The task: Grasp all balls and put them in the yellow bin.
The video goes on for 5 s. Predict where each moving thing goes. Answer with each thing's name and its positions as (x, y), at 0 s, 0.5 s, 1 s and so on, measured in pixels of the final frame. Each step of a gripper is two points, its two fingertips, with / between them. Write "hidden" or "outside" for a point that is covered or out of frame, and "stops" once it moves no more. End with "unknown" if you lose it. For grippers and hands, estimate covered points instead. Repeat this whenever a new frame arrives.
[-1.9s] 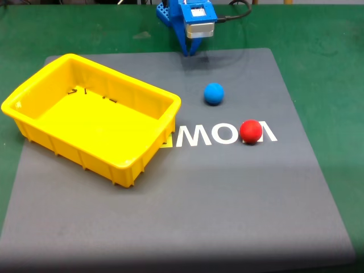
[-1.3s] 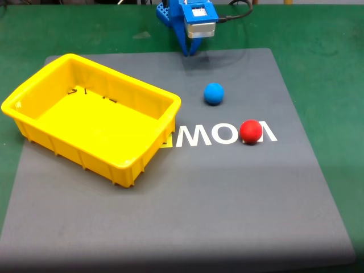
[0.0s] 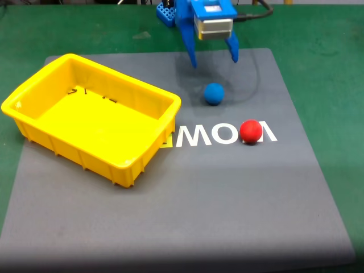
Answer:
blue ball: (214, 93) (214, 93) (214, 93) (214, 93) (214, 92) (218, 81) (222, 71) (136, 69) (105, 81) (112, 112) (117, 106)
blue robot gripper: (195, 68)/(235, 63) (196, 82)/(232, 78) (197, 88)/(232, 84) (196, 94)/(228, 91) (196, 99)/(225, 97) (202, 90)/(229, 89) (209, 82)/(234, 81) (125, 81)/(150, 84) (95, 91)/(117, 95) (100, 90)/(158, 94) (217, 73)/(272, 60)

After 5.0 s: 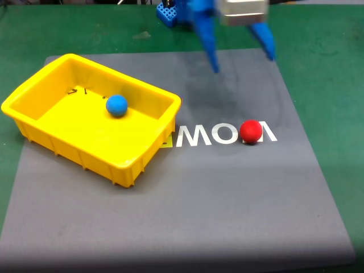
red ball: (251, 131) (251, 131) (251, 131) (250, 131) (247, 132) (249, 124) (215, 121) (172, 120) (129, 119) (138, 122) (155, 126)
blue robot gripper: (217, 73)/(272, 60) (228, 103)/(275, 92) (233, 128)/(277, 117) (234, 144)/(271, 135) (236, 147)/(258, 143) (240, 139)/(258, 136) (199, 120)/(228, 120) (147, 99)/(188, 102) (94, 77)/(148, 84) outside outside

